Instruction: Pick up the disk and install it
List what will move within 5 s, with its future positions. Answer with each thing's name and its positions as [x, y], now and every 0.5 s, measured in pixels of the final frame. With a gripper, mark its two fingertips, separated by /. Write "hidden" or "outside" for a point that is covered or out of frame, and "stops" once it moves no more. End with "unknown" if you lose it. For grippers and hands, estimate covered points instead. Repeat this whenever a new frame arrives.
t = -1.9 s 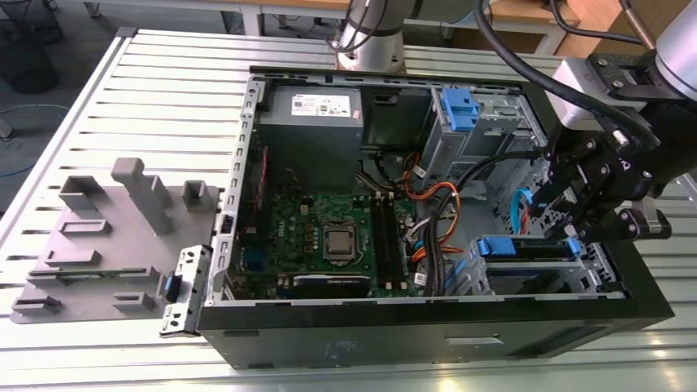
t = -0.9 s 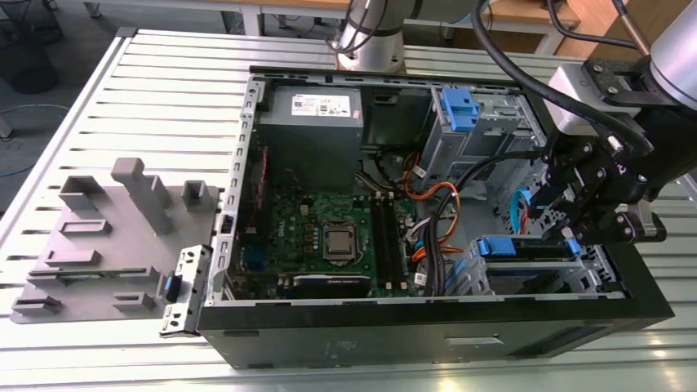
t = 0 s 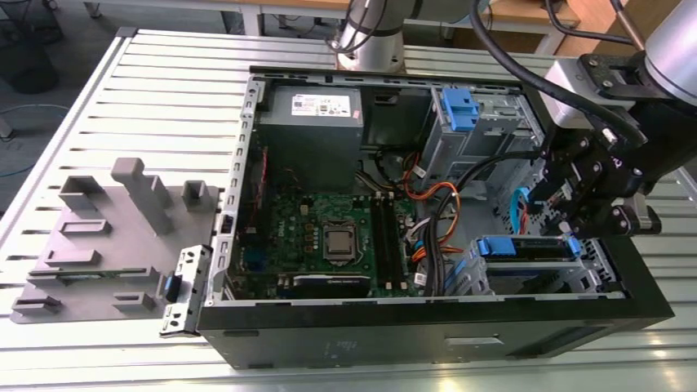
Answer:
gripper: [540, 198]/[552, 229] [539, 195]/[552, 227] [541, 192]/[554, 224] [543, 191]/[556, 223] [540, 193]/[553, 224] [537, 196]/[549, 227] [535, 198]/[547, 229] [535, 198]/[547, 229] [536, 204]/[544, 224] [539, 212]/[541, 217] [538, 213]/[540, 218]

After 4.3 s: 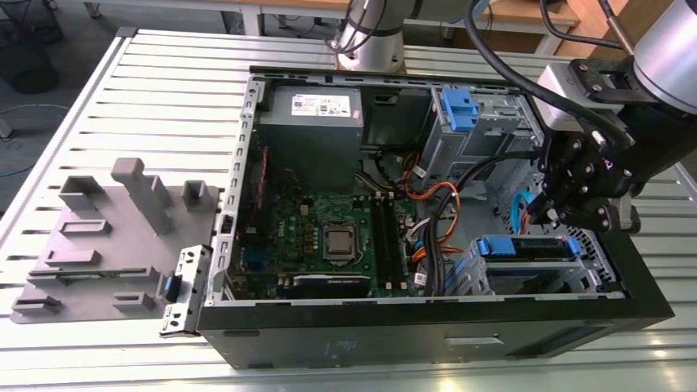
gripper: [538, 210]/[541, 218] [539, 212]/[541, 217] [537, 214]/[539, 219] [538, 215]/[540, 220] [539, 218]/[541, 223] [540, 221]/[542, 226] [541, 222]/[543, 227] [542, 225]/[544, 230] stops

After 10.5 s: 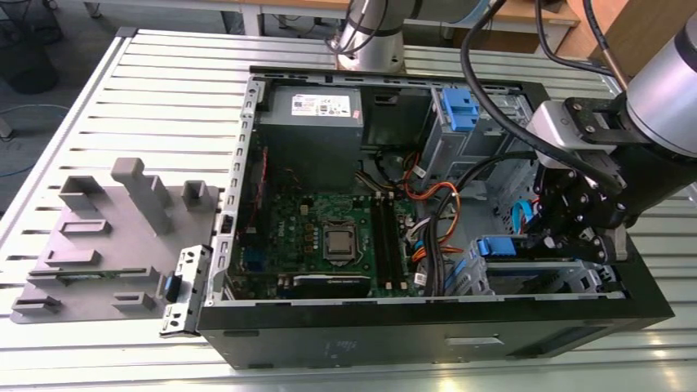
gripper: [535, 231]/[539, 242] [534, 229]/[540, 245] [538, 224]/[545, 241] [544, 217]/[551, 234] [549, 213]/[555, 230] [549, 213]/[556, 230] [550, 213]/[557, 230] [555, 213]/[562, 230] [561, 213]/[568, 230] stops

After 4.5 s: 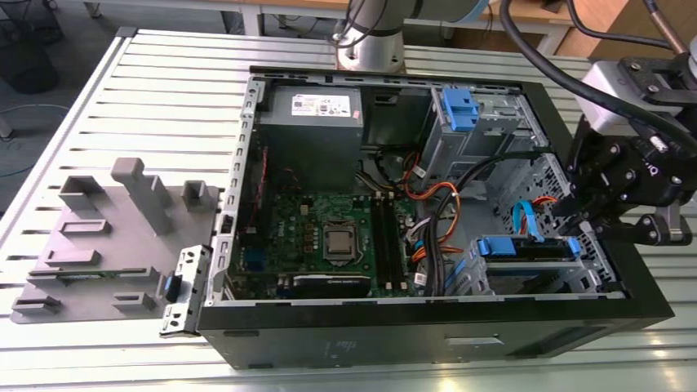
gripper: [564, 213]/[571, 230] [565, 212]/[572, 229] [566, 210]/[574, 228] [567, 210]/[574, 227] [566, 209]/[573, 226] [564, 205]/[571, 222] [560, 202]/[567, 218] [555, 198]/[562, 214] [551, 194]/[557, 209] stops

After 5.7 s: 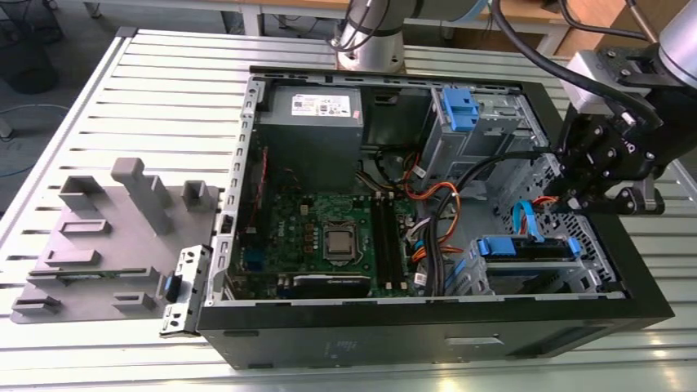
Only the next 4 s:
gripper: [555, 193]/[561, 208] [557, 193]/[563, 209] [559, 194]/[565, 209] [563, 195]/[569, 210] [565, 195]/[572, 210] [565, 195]/[572, 210] stops

